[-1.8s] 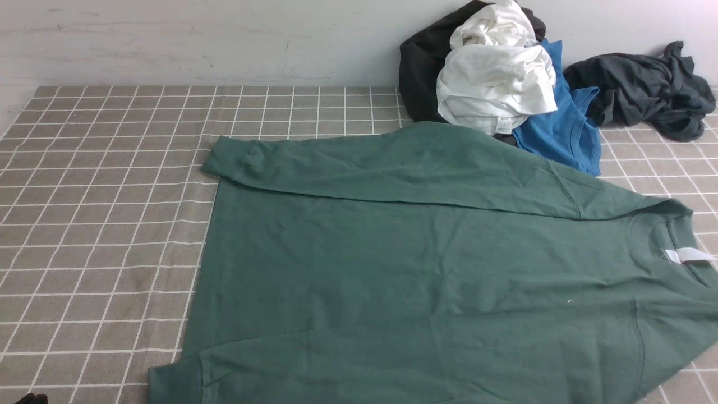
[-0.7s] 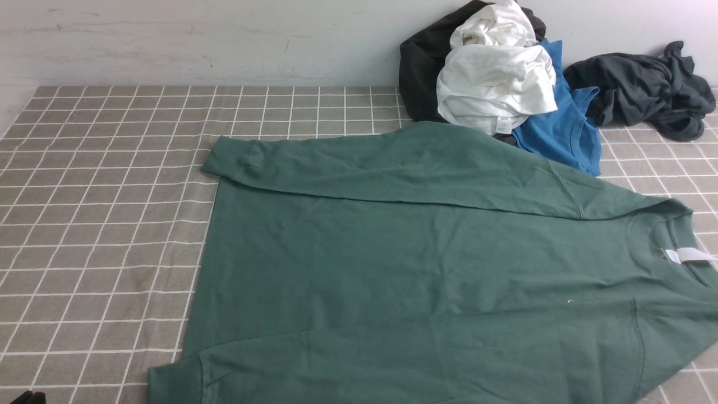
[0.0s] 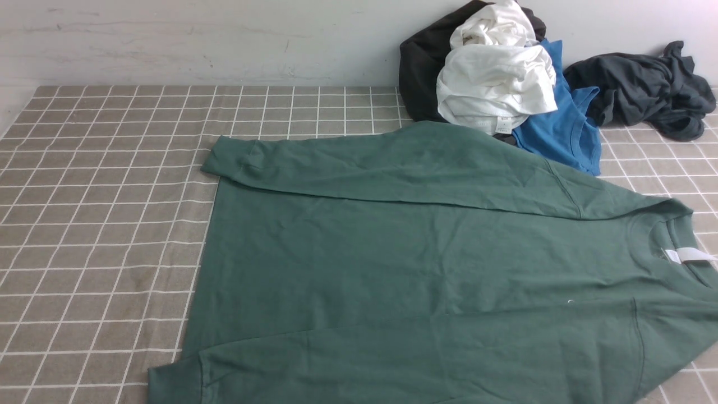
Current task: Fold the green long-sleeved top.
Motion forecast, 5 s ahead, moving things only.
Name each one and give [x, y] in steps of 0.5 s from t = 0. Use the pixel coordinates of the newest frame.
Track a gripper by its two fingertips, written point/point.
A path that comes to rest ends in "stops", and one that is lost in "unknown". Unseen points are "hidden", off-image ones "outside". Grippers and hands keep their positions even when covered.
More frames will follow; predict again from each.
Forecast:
robot's left gripper: outside [28, 194]/[28, 194] [137, 386]/[165, 385] [171, 353]/[172, 353] [198, 189]/[199, 189] [203, 192]/[214, 193] [203, 155]/[227, 153] [221, 161]/[222, 161] [190, 188]/[192, 188] [180, 295]/[200, 301] outside
robot's right gripper: outside outside [654, 323]/[655, 322] [633, 300]/[634, 300] [640, 296]/[640, 296] [639, 295]/[639, 294] [622, 298]/[622, 297] [621, 298]/[622, 298] [625, 297]/[626, 297] [633, 301]/[634, 301] [627, 315]/[627, 314]

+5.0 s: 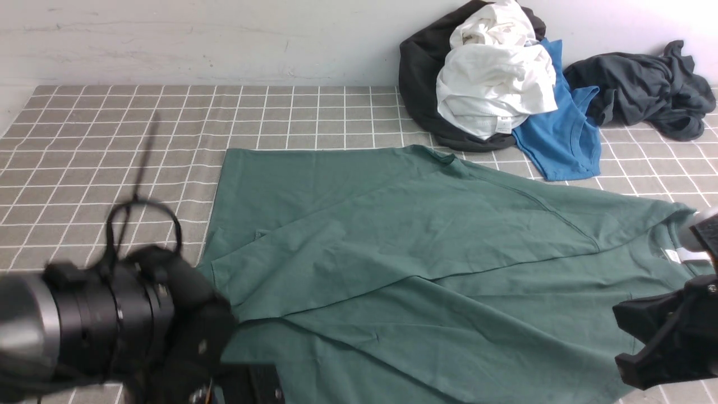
green long-sleeved top: [426, 287] [426, 287] [426, 287] [418, 259] [409, 231] [412, 213] [430, 211] stops
robot's left gripper: outside outside [176, 403]/outside [156, 377]/[157, 378] [154, 282]/[156, 283] [192, 127]/[193, 128] [213, 141]/[237, 147] [217, 48]/[239, 51] outside/[108, 5] [43, 343]/[44, 344] [54, 345]/[54, 345]
robot's right gripper: [627, 315]/[627, 314] [616, 319]/[616, 318] [632, 380]/[648, 351] [637, 401]/[636, 362] [616, 274]/[617, 272] [563, 164]/[564, 163] [544, 156]/[567, 146] [436, 194]/[436, 194] [516, 119]/[520, 117] [624, 161]/[639, 157] [677, 223]/outside

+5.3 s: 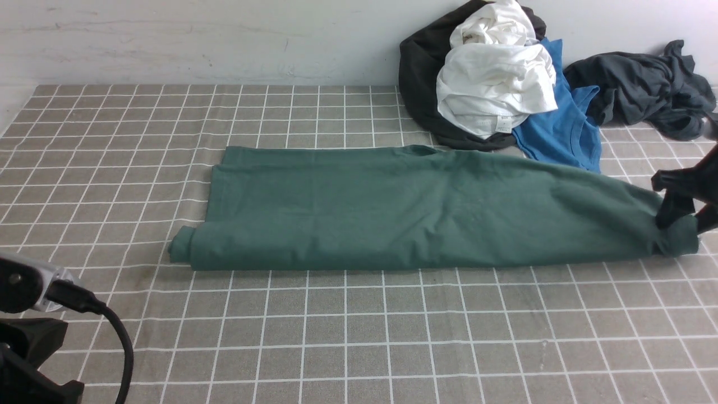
green long-sleeved top: [430, 211] [433, 212] [436, 213] [452, 215] [487, 218] [444, 214] [410, 219] stops
robot's left gripper: [55, 335]/[55, 335] [54, 337]/[54, 337] [55, 336]/[55, 336] [55, 336]/[55, 336] [68, 346]/[68, 346] [72, 335]/[72, 335] [73, 342]/[73, 342] [77, 342]/[77, 342] [70, 335]/[70, 335] [0, 341]/[0, 341] [2, 342]/[2, 342]
robot's right gripper: [659, 227]/[690, 232] [691, 232]/[694, 232] [685, 240]/[707, 242] [665, 241]/[692, 245] outside [482, 112]/[485, 112] [304, 165]/[319, 161] [347, 185]/[365, 177] [253, 195]/[253, 195] outside [571, 188]/[571, 188]

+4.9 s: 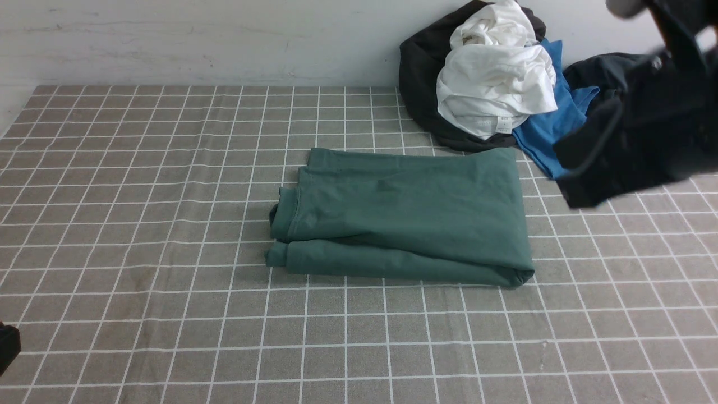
robot's left gripper: [2, 342]/[2, 342] [2, 342]/[2, 342] [2, 342]/[2, 342] [3, 343]/[3, 343] [4, 344]/[4, 344] [4, 344]/[4, 344] [4, 344]/[4, 344] [8, 347]/[8, 347] outside outside outside
robot's right gripper: [567, 149]/[567, 149] [598, 390]/[598, 390] outside outside outside outside stops

